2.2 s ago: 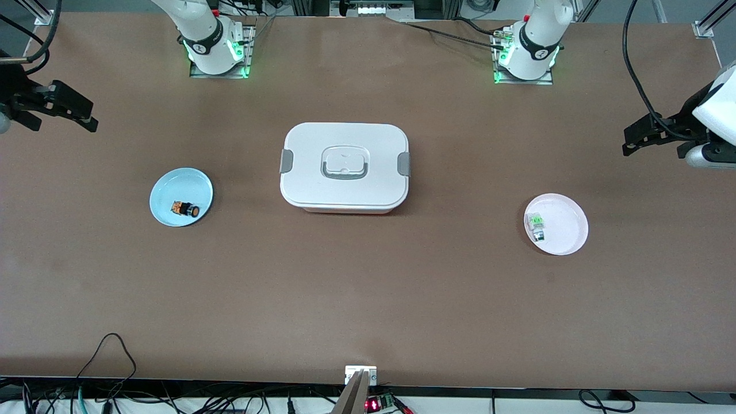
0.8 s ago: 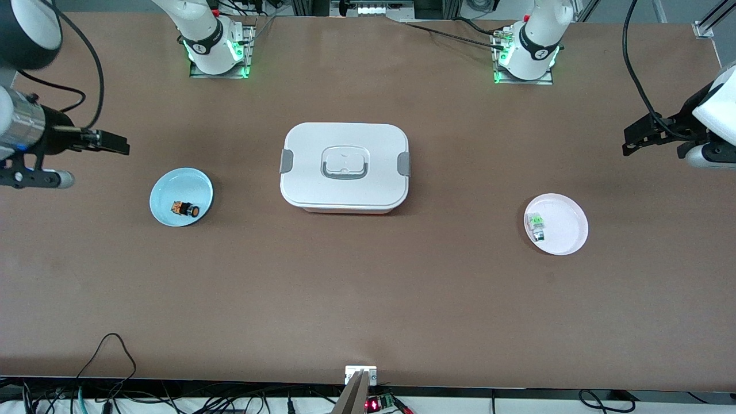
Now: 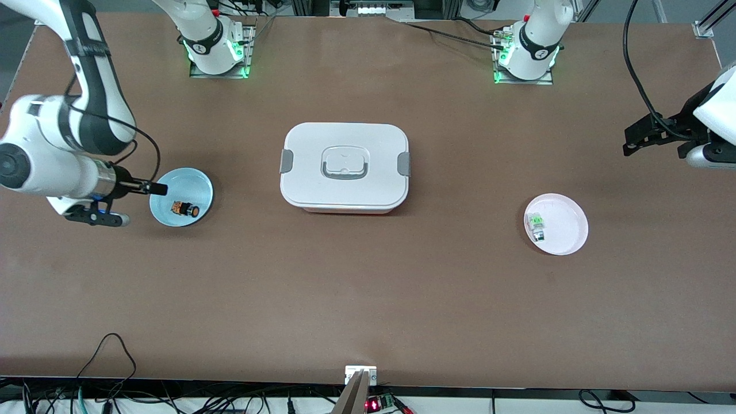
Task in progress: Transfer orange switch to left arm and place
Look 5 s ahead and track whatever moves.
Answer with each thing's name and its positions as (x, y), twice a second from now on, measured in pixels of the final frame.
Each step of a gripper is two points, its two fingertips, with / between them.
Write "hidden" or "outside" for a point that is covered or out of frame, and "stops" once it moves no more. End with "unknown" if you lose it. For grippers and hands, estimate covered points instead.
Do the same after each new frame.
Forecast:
orange and black switch: (185, 209) (185, 209) (185, 209) (185, 209) (184, 210) (182, 212) (191, 210) (216, 209) (265, 196) (333, 175) (394, 163)
robot's left gripper: (626, 152)/(676, 154) (626, 152)/(676, 154) (626, 152)/(676, 154) (626, 152)/(676, 154) (627, 152)/(677, 154) (623, 151)/(673, 153) (622, 150)/(672, 153) (598, 136)/(646, 143) (580, 130)/(615, 141) (537, 132)/(561, 144) (498, 120)/(499, 127)
robot's right gripper: (131, 185)/(164, 190) (154, 204)/(183, 209) (161, 207)/(189, 212) (167, 207)/(195, 212) (171, 207)/(198, 212) (172, 212)/(193, 214) (174, 215)/(197, 214) (209, 215)/(232, 206) (255, 210)/(275, 189) (325, 191)/(345, 163) (396, 181)/(417, 151)

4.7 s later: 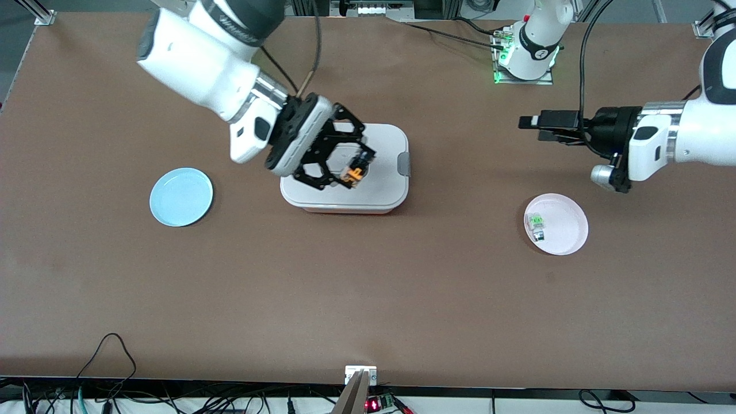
orange and black switch: (358, 168) (411, 161) (420, 159) (420, 159) (420, 159) (420, 159) (420, 159) (420, 159) (425, 163) (436, 170) (478, 177)
robot's left gripper: (519, 122)/(536, 134) (491, 126)/(489, 131) (444, 149)/(441, 149) (438, 161)/(432, 158) (421, 166)/(419, 163) (409, 157)/(409, 156) (408, 158)/(407, 157) (408, 159)/(408, 159) (408, 159)/(408, 159) (425, 170)/(424, 169) (469, 175)/(473, 175)
robot's right gripper: (350, 185)/(371, 156) (405, 180)/(428, 150) (412, 177)/(435, 147) (412, 177)/(435, 147) (412, 177)/(435, 147) (412, 177)/(435, 147) (412, 177)/(435, 147) (411, 178)/(435, 147) (412, 178)/(435, 147) (405, 179)/(436, 140) (405, 175)/(437, 138)

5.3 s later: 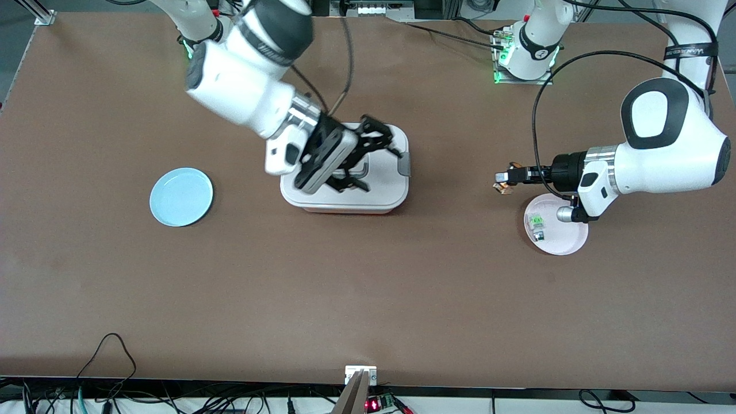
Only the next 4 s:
orange and black switch: (506, 179) (551, 195) (558, 212) (565, 230) stops
robot's left gripper: (497, 178)/(507, 179) (543, 193)/(557, 194) (563, 218)/(577, 219) (558, 232)/(571, 232) (555, 233)/(574, 233) (559, 216)/(590, 218) (594, 197)/(632, 198) (638, 155)/(685, 157) (617, 141)/(667, 148)
robot's right gripper: (367, 188)/(397, 158) (254, 195)/(286, 173) (173, 182)/(213, 167) (123, 166)/(167, 163) (100, 155)/(145, 156) (83, 142)/(129, 145) (73, 136)/(119, 139) stops

